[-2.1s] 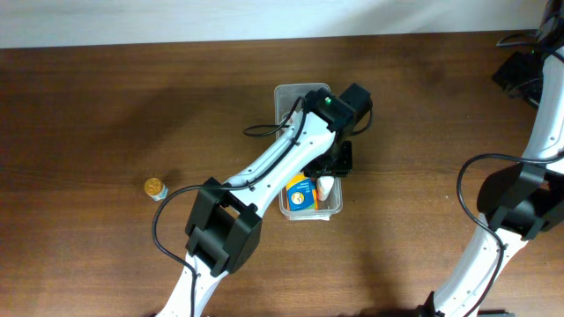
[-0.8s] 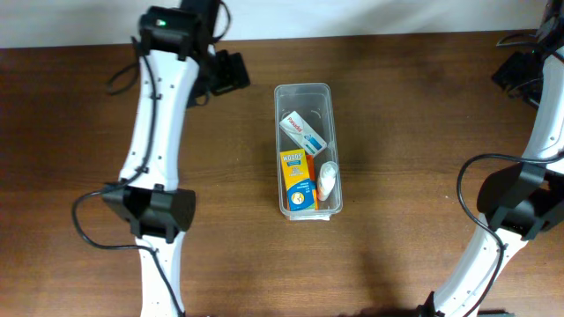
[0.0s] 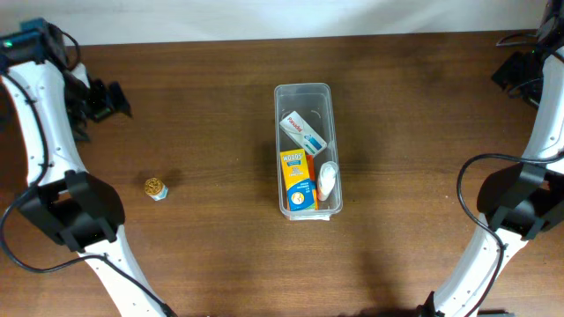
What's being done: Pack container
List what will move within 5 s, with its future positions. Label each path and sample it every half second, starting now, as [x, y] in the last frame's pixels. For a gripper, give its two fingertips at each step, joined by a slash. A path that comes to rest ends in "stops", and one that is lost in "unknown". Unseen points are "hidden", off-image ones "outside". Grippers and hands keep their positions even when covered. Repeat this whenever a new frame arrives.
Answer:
robot's left gripper: [95, 140]/[134, 118] [116, 176]/[158, 156] [128, 189]/[171, 178] [135, 193]/[176, 185] [141, 191]/[176, 184] [142, 188]/[175, 182] [144, 196]/[177, 190] stops

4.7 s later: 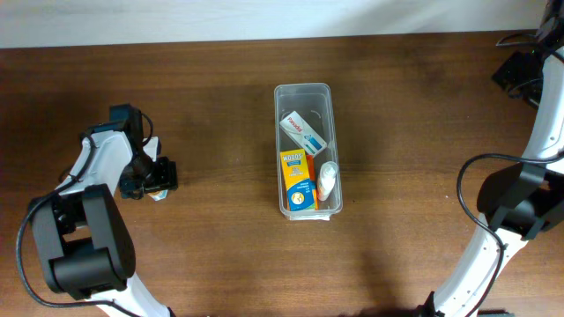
small jar with gold lid: [156, 189] [156, 189] [156, 189] [156, 189] [156, 189] [156, 189] [157, 189] [157, 189] [157, 190] [158, 189] [169, 150]
robot's left gripper: [146, 196]/[175, 190] [146, 197]/[174, 191] [147, 199]/[174, 194] [147, 197]/[174, 192] [148, 196]/[173, 192] [150, 196]/[171, 192] [151, 196]/[170, 192] [153, 196]/[169, 192] [153, 197]/[169, 194] [154, 195]/[170, 192] [161, 158]/[178, 155]

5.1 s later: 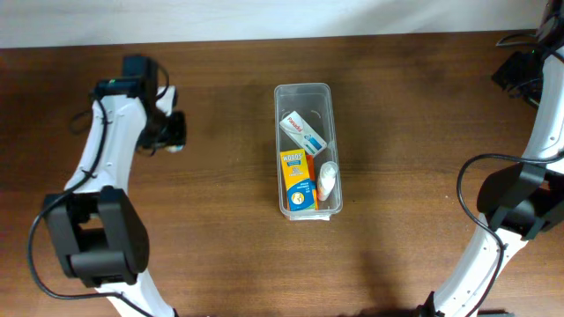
robot's left gripper: [168, 143]/[185, 142] [226, 96]/[244, 98] [282, 81]/[300, 85] [288, 89]/[305, 93] [293, 102]/[309, 105] [297, 114]/[312, 117] [296, 119]/[311, 122] [298, 112]/[313, 116] [290, 118]/[306, 121] [291, 119]/[307, 123] [294, 121]/[309, 126]

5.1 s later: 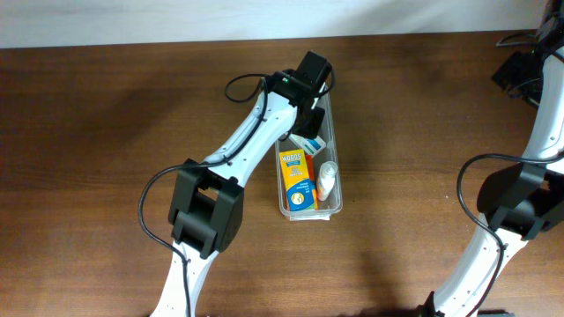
robot's left gripper: [295, 123]/[310, 128] [293, 122]/[308, 127] [292, 129]/[307, 135] [289, 128]/[313, 137] [289, 72]/[323, 82] [219, 45]/[266, 52] [203, 57]/[252, 64] [203, 57]/[252, 64] [198, 57]/[247, 62] [166, 47]/[218, 50] [127, 77]/[179, 72]

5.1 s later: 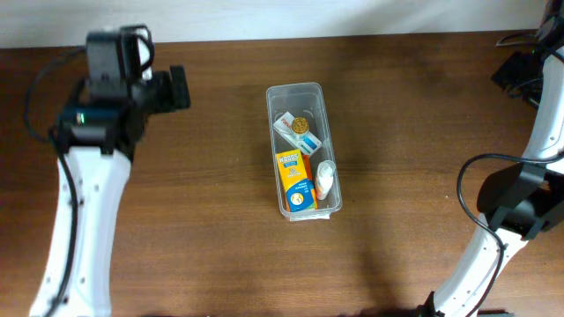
robot's left gripper: [127, 87]/[179, 81] [125, 159]/[175, 152] [126, 196]/[175, 188] [117, 205]/[165, 194] [124, 205]/[171, 195] [134, 206]/[181, 200] stops

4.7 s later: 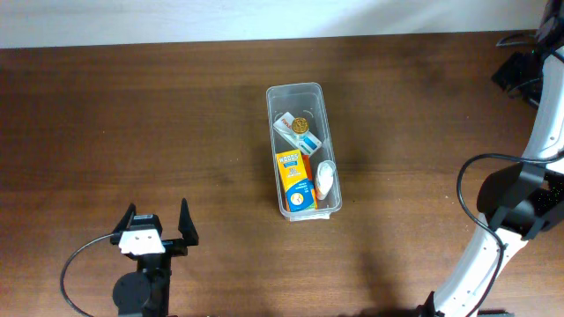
robot's right gripper: [507, 88]/[546, 115] [515, 82]/[556, 110] [561, 60]/outside [516, 92]/[552, 129] [462, 146]/[499, 169] [432, 162]/[480, 171] [424, 173]/[477, 175] [418, 179]/[469, 181] [411, 184]/[459, 186] [406, 190]/[452, 192] [406, 191]/[452, 192]

